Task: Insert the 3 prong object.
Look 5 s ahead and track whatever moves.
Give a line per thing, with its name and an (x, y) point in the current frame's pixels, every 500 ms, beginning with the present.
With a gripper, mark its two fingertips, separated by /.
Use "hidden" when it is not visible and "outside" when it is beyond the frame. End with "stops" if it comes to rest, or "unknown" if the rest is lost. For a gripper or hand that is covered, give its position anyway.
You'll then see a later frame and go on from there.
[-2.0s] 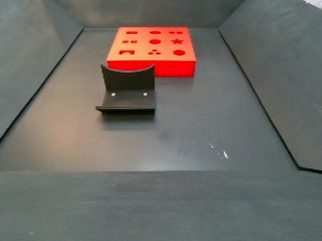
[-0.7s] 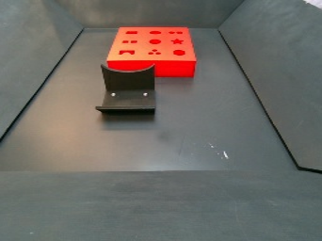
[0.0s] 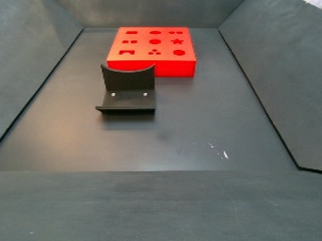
brown three-prong peg: hidden (151, 1) (151, 3) (152, 6) (151, 5) (148, 3) (140, 5) (128, 10) (124, 10) stops

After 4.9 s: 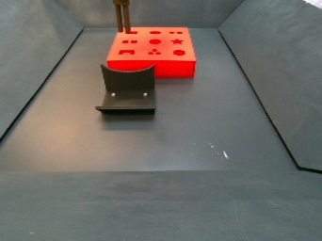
brown three-prong peg: (122, 10) (124, 10) (126, 11) (128, 14) (130, 17) (131, 17) (129, 18) (131, 16) (135, 18) (140, 20) (145, 23)
robot gripper: outside outside outside outside (119, 10)/(141, 9) (119, 10)/(141, 10) (117, 10)/(139, 10) (119, 10)/(141, 9) (124, 12)/(145, 11) (129, 15)/(150, 14) (134, 18)/(155, 17)

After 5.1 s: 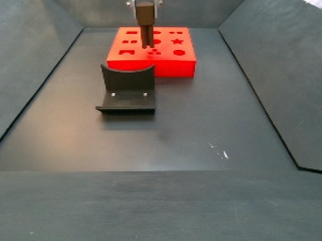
brown three-prong peg: (146, 23) (147, 22) (151, 26) (151, 27) (153, 35) (151, 45) (150, 48) stops
robot gripper: (135, 19)/(156, 18) (137, 17)/(157, 17) (140, 21)/(161, 20) (140, 22)/(161, 21) (142, 31)/(162, 30) (141, 44)/(160, 42) (141, 47)/(159, 46) stops

